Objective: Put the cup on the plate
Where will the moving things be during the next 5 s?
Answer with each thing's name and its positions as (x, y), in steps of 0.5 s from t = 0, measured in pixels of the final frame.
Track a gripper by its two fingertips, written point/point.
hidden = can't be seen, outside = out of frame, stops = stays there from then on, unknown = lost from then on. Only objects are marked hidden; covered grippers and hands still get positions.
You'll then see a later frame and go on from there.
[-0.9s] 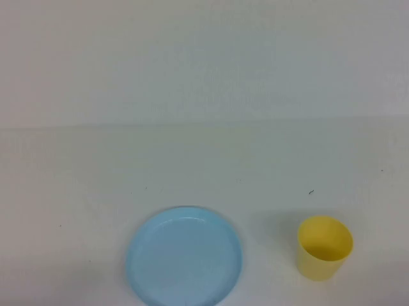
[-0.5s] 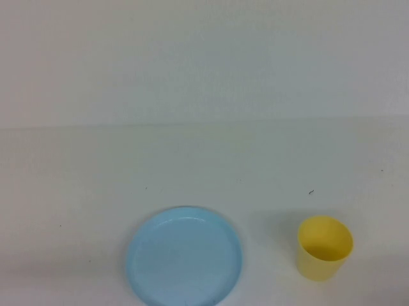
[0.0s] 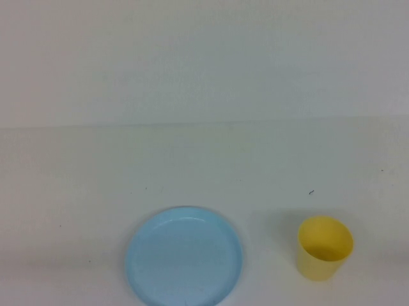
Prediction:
light blue plate: (184, 258) (184, 258) (184, 258) (184, 258) (187, 258) (201, 257) (216, 256) (228, 258) (235, 260) stops
yellow cup: (324, 247) (324, 247) (324, 247) (324, 247) (324, 247) (324, 247) (324, 247) (324, 247) (324, 247) (324, 247) (332, 242)
robot's left gripper: outside outside (58, 243)/(62, 244) (130, 220)/(152, 227) (135, 235)/(153, 240) (141, 249)/(141, 249) (175, 215)/(175, 215) (193, 226)/(194, 226) (168, 199)/(176, 203) (136, 153)/(136, 153) (90, 205)/(91, 205)
robot's right gripper: outside outside outside outside outside outside outside outside (382, 233)/(401, 221) (340, 221)/(359, 208) (336, 237)/(340, 235)

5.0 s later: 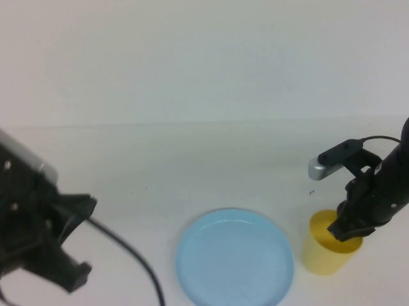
yellow cup: (332, 242) (265, 229) (238, 233) (238, 241) stops
robot's left gripper: (90, 205)/(91, 205) (74, 224)/(74, 224) (74, 228)/(74, 228) (74, 227)/(74, 227) (67, 216)/(67, 216) (32, 202)/(32, 202) (4, 232)/(4, 232) outside outside outside outside
robot's right gripper: (336, 237)/(340, 235) (264, 183)/(266, 182) (245, 228)/(246, 226) (247, 235)/(250, 231) (239, 225)/(258, 206) (318, 134)/(320, 133) (373, 151)/(373, 151) (355, 173)/(355, 172) outside outside outside

